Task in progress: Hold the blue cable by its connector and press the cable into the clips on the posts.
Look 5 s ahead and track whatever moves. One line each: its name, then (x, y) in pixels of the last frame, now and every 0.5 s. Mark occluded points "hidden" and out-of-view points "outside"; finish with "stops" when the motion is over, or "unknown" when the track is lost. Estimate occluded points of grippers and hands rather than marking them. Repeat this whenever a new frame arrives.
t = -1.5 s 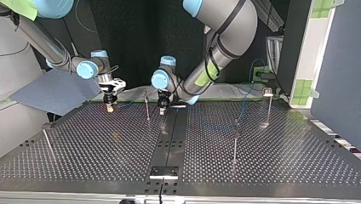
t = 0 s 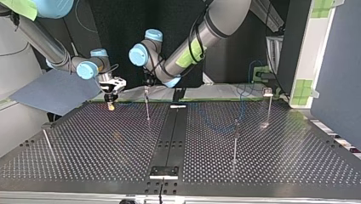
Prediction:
blue cable: (199, 110) (199, 110) (199, 110) (199, 110) (199, 110) (199, 110) (198, 111) (198, 111) (193, 112) (189, 113) (188, 113)
robot's left gripper: (149, 89) (149, 89) (149, 86) (149, 85) (151, 85) (154, 83) (161, 78) (171, 77) (179, 71) (186, 61) (187, 61)
robot's right gripper: (114, 105) (114, 105) (114, 104) (114, 104) (114, 104) (114, 104) (114, 102) (109, 104) (95, 111) (87, 120) (86, 120)

